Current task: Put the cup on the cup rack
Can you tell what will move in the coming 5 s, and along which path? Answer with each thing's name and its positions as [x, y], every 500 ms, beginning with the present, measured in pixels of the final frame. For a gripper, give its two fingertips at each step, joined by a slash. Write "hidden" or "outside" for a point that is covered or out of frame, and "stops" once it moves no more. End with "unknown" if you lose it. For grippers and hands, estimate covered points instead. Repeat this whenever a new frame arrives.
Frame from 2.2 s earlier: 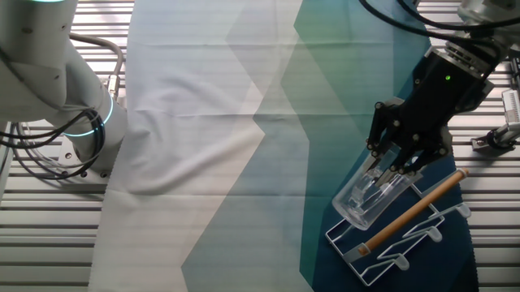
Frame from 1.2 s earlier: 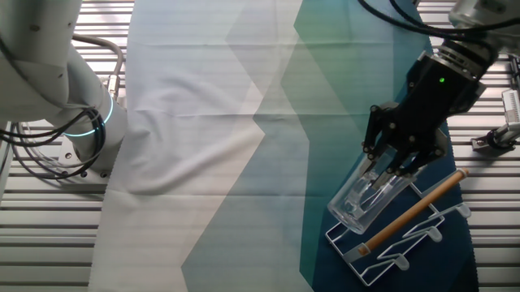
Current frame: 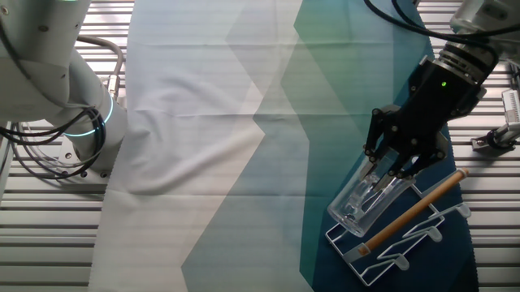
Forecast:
clear glass mug: [370, 191] [370, 188] [370, 183] [368, 174] [365, 166] [363, 164] [363, 164] [361, 165] [361, 166] [360, 169] [359, 173]
gripper: [367, 178]/[375, 184] [367, 178]/[375, 184] [364, 170]/[372, 176] [361, 158]/[368, 164] [360, 149]/[367, 155] [360, 149]/[367, 154] [359, 149]/[366, 155] [357, 146]/[365, 152] [357, 148]/[365, 153] [357, 156]/[365, 163] [354, 159]/[362, 165]

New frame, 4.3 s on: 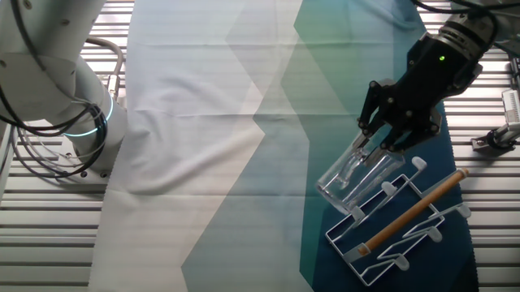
clear glass mug: [361, 167] [359, 171] [358, 175] [356, 177] [355, 178] [354, 178] [355, 178] [356, 174] [358, 164] [361, 154] [361, 150]
gripper: [357, 151]/[365, 157] [356, 159]/[364, 165] [356, 158]/[364, 164] [355, 158]/[364, 164] [355, 158]/[364, 164] [356, 158]/[364, 164] [356, 157]/[365, 163] [354, 156]/[362, 162] [350, 153]/[357, 160] [350, 137]/[355, 144] [350, 133]/[355, 141]

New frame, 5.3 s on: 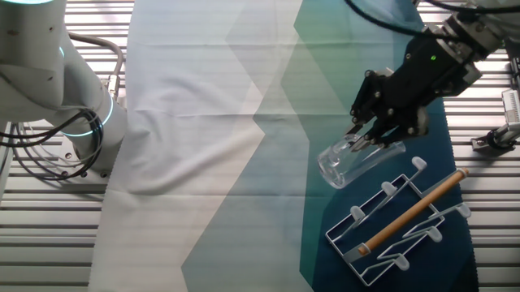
clear glass mug: [360, 152] [360, 153] [360, 153] [361, 153] [362, 151] [359, 150] [361, 149] [360, 149] [357, 144] [348, 149] [340, 155]
gripper: [347, 138]/[352, 146] [348, 138]/[353, 145] [347, 139]/[352, 146] [347, 139]/[352, 146] [348, 139]/[353, 146] [348, 139]/[354, 146] [347, 140]/[353, 146] [348, 134]/[353, 141] [340, 135]/[346, 142] [329, 143]/[334, 149] [326, 148]/[331, 154]

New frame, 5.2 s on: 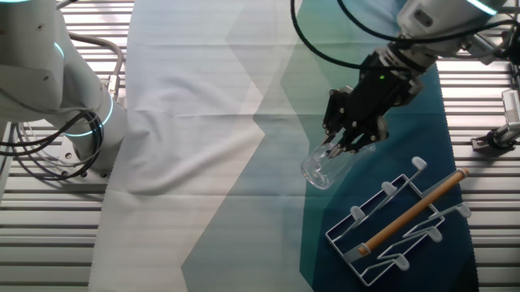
clear glass mug: [336, 157] [335, 158] [334, 160] [333, 161] [331, 161] [330, 161] [331, 160] [331, 160] [330, 159] [328, 162] [326, 166]

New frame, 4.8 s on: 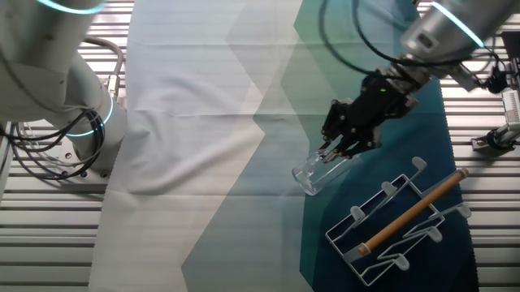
gripper: [320, 154]/[325, 160] [319, 154]/[323, 160] [318, 157]/[322, 163] [322, 160]/[326, 166] [322, 160]/[326, 166] [321, 161]/[325, 167] [322, 160]/[327, 168] [320, 159]/[325, 167] [317, 147]/[323, 155] [313, 137]/[323, 147] [307, 125]/[320, 138]

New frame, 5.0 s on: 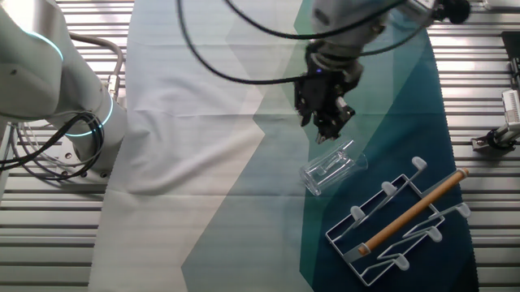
gripper: [307, 125]/[320, 138] [314, 136]/[327, 149] [325, 136]/[339, 149] [335, 143]/[346, 153] [337, 144]/[348, 155] [337, 145]/[349, 155] [337, 145]/[348, 155] [337, 145]/[348, 155] [342, 152]/[348, 159] [341, 148]/[346, 156] [333, 149]/[338, 157]

